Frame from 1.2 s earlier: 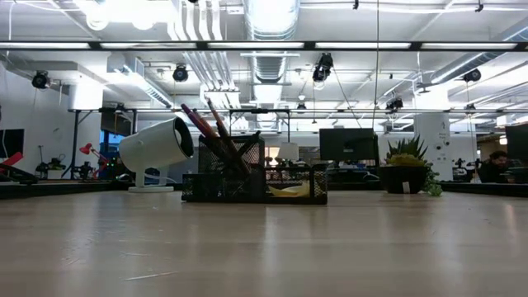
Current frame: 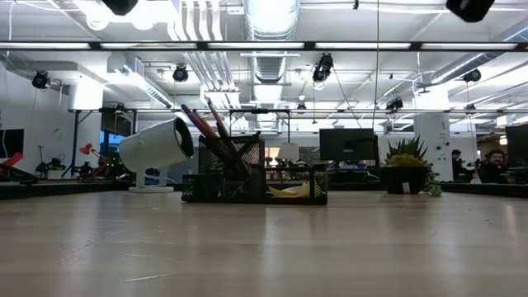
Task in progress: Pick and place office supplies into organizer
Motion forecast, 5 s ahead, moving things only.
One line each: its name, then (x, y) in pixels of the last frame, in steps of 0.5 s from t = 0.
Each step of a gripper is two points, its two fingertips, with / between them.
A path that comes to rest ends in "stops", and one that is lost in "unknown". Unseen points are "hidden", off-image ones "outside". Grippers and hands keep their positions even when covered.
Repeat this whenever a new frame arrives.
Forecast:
robot's left gripper: outside outside (154, 21)/outside (148, 47)/(139, 27) (144, 70)/(137, 51) (145, 72)/(138, 54) stops
robot's right gripper: outside outside (478, 5)/(469, 16) (505, 25)/(494, 36) (475, 5)/(466, 13) (475, 11)/(466, 20) (451, 25)/(445, 32) (425, 47)/(423, 53) (427, 64)/(424, 67) stops

